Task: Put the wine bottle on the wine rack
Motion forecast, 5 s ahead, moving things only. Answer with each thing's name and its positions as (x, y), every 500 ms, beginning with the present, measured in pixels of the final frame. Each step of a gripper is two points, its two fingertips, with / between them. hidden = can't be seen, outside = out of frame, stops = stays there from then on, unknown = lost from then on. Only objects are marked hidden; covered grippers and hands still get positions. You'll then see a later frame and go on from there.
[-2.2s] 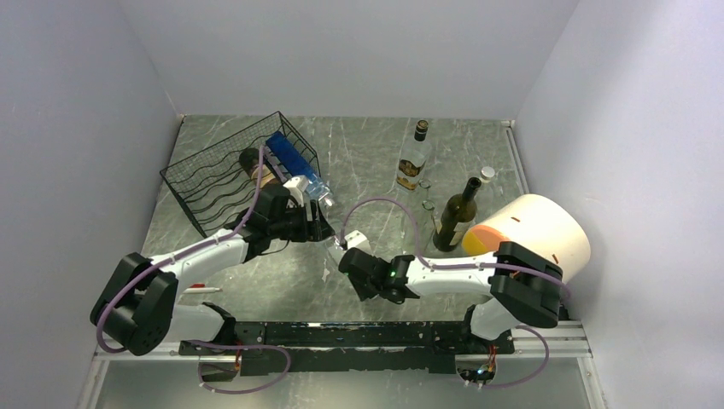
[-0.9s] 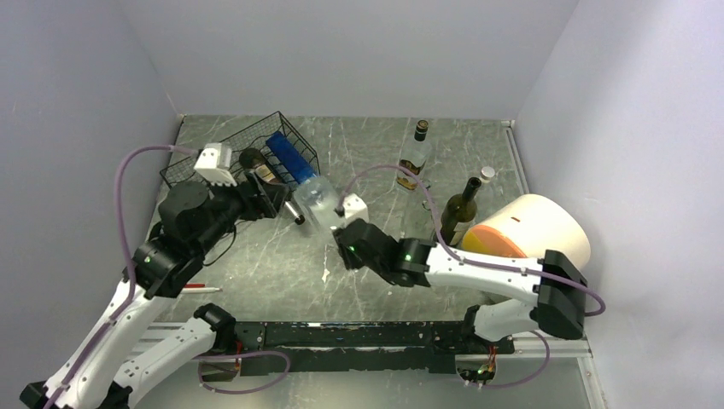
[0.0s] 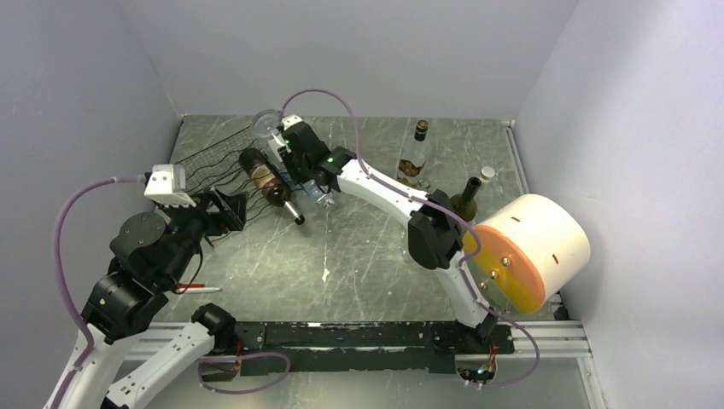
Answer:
slender clear glass bottle: (419, 226) (419, 226) (419, 226) (419, 226) (419, 226) (419, 226) (419, 226) (419, 226) (409, 229) (383, 230) (368, 228)
robot's left gripper: (211, 192)/(246, 191) (216, 193)/(251, 192) (224, 193)/(258, 193) (233, 191)/(266, 195) (242, 192)/(274, 196) (255, 197)/(285, 201) (260, 197)/(289, 202) (260, 198)/(289, 203) (278, 202)/(304, 211) (327, 228)/(341, 244) (336, 230)/(350, 252)
robot's right gripper: (292, 174)/(301, 169) (292, 170)/(302, 165) (285, 155)/(306, 145) (335, 140)/(361, 133) (414, 175)/(442, 175) (423, 206)/(450, 205) (417, 212)/(437, 210) (419, 207)/(432, 205) (408, 214)/(418, 211) (378, 206)/(387, 202) (367, 200)/(376, 198)

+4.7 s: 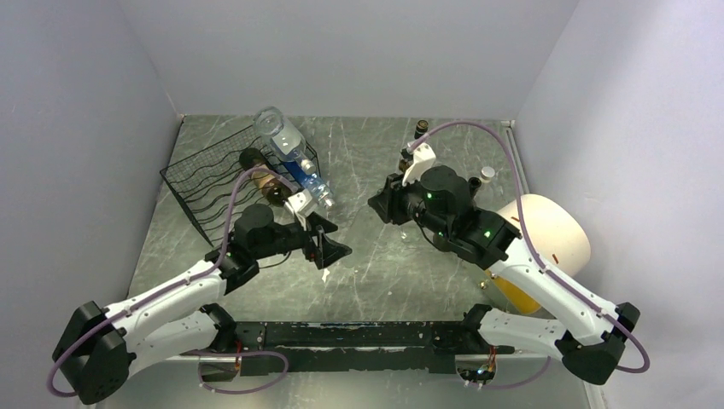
slender clear glass bottle: (372, 229) (365, 228) (361, 225) (361, 220) (362, 226) (364, 230) (365, 230) (365, 229) (366, 218) (366, 207) (349, 214)
robot's left gripper: (337, 227)/(350, 248) (339, 232)/(352, 254) (345, 231)/(353, 248) (346, 210)/(354, 231) (357, 202)/(360, 224) (361, 203)/(359, 223) (360, 203)/(358, 222) (357, 200)/(355, 219) (354, 184)/(355, 215) (306, 158)/(334, 186) (271, 157)/(309, 158)
robot's right gripper: (371, 199)/(381, 196) (366, 199)/(375, 198) (367, 198)/(376, 197) (376, 197)/(399, 192) (386, 200)/(410, 190) (368, 228)/(390, 212) (368, 239)/(384, 228) (367, 243)/(386, 232) (373, 235)/(390, 227) (370, 223)/(389, 215) (359, 231)/(376, 222)

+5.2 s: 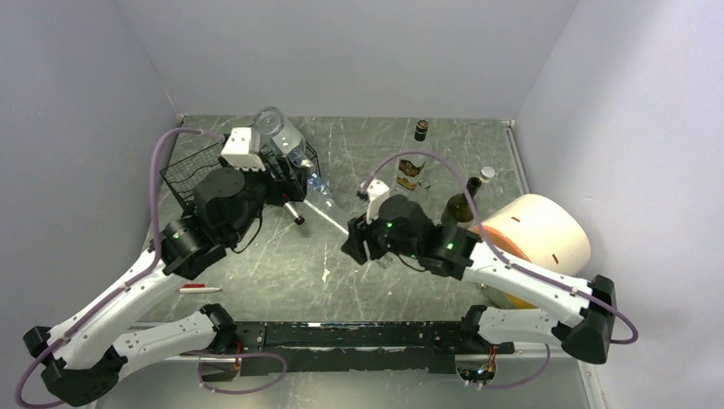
slender clear glass bottle: (336, 221) (282, 255) (247, 238) (243, 222) (237, 207) stops
robot's left gripper: (270, 166)/(307, 167) (235, 174)/(273, 170) (225, 182)/(264, 177) (221, 184)/(260, 177) (224, 186)/(264, 180) (233, 186)/(272, 181) (239, 185)/(277, 182) (238, 180)/(276, 176) (238, 180)/(274, 180) (244, 179)/(279, 182) (256, 176)/(290, 180)
robot's right gripper: (344, 246)/(360, 235) (296, 277)/(311, 264) (258, 259)/(275, 248) (259, 248)/(276, 238) (252, 227)/(268, 218) (242, 216)/(258, 207) (238, 217)/(257, 207) (242, 218)/(264, 207) (282, 208)/(306, 197) (370, 162)/(401, 160) (412, 177)/(441, 181)

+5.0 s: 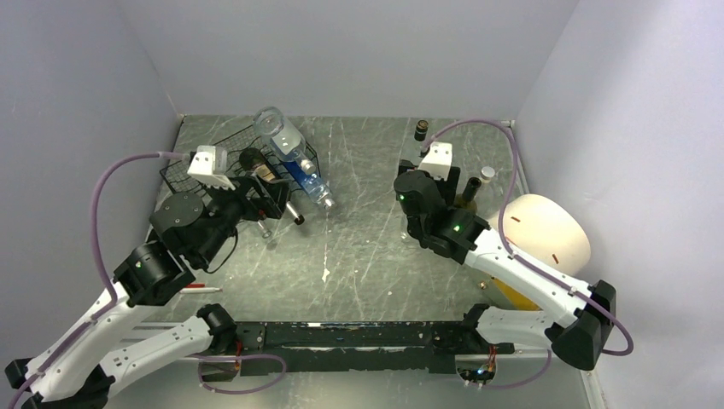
slender clear glass bottle: (416, 212) (416, 212) (411, 218) (395, 216) (382, 216) (376, 215) (372, 214) (378, 212) (373, 216) (369, 218) (366, 219)
robot's left gripper: (255, 176)/(290, 179) (261, 176)/(296, 179) (278, 182)/(312, 189) (338, 202)/(359, 223) (363, 214)/(376, 241) (368, 214)/(379, 239) (369, 211)/(378, 232) (369, 186)/(373, 207) (364, 186)/(362, 202) (363, 189)/(360, 206) (360, 189)/(356, 207)
robot's right gripper: (412, 176)/(441, 180) (417, 187)/(428, 188) (409, 190)/(419, 189) (399, 186)/(410, 184) (393, 187)/(403, 186) (389, 186)/(399, 186) (389, 187)/(410, 186) (414, 190)/(442, 178) (386, 218)/(410, 198) (380, 235)/(398, 218) (375, 235)/(391, 220)

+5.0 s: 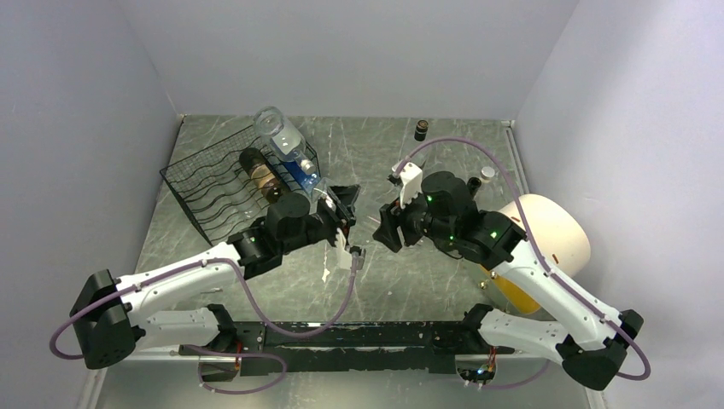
slender clear glass bottle: (366, 219) (364, 208) (362, 193) (351, 200) (312, 231) (268, 255) (243, 249) (229, 236) (218, 226) (216, 223) (213, 221)
robot's left gripper: (360, 189)/(356, 207) (355, 176)/(358, 209) (330, 179)/(354, 210) (302, 168)/(339, 177) (288, 168)/(326, 174) (267, 172)/(305, 175) (256, 179)/(293, 181) (254, 178)/(292, 180) (239, 171)/(278, 174) (228, 178)/(266, 181) (227, 178)/(265, 182)
robot's right gripper: (375, 234)/(391, 220) (377, 227)/(395, 215) (379, 219)/(399, 210) (371, 217)/(390, 210) (327, 260)/(340, 245) (285, 275)/(299, 262) (258, 264)/(275, 254) (248, 256)/(266, 248) (229, 240)/(248, 234) (218, 232)/(237, 228) (215, 229)/(235, 225)

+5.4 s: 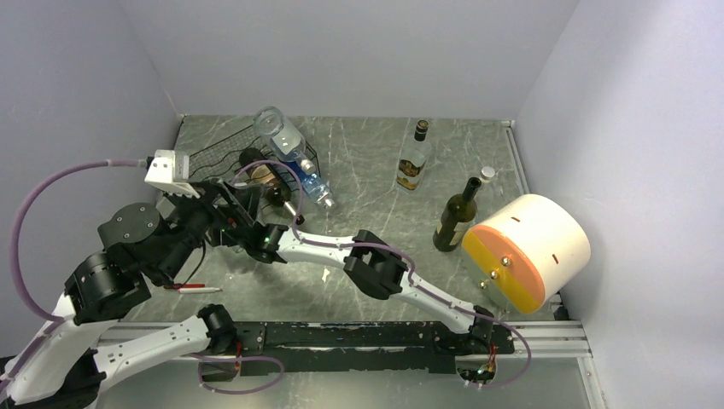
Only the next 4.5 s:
clear bottle with black and gold label: (413, 160) (413, 160) (413, 160) (413, 160) (413, 160) (413, 160) (413, 160) (412, 162) (408, 188) (406, 217)
robot's left gripper: (224, 179)/(262, 183) (219, 180)/(257, 183) (216, 178)/(255, 182) (214, 173)/(253, 178) (238, 184)/(276, 190) (256, 177)/(294, 184) (262, 176)/(300, 184) (276, 176)/(313, 187) (302, 187)/(336, 199) (353, 223)/(371, 247)
robot's right gripper: (212, 231)/(232, 227) (209, 230)/(232, 226) (212, 228)/(238, 222) (235, 218)/(261, 211) (317, 175)/(346, 174) (400, 145)/(431, 148) (411, 132)/(437, 136) (419, 135)/(423, 135) (414, 160)/(422, 159) (416, 189)/(424, 187)

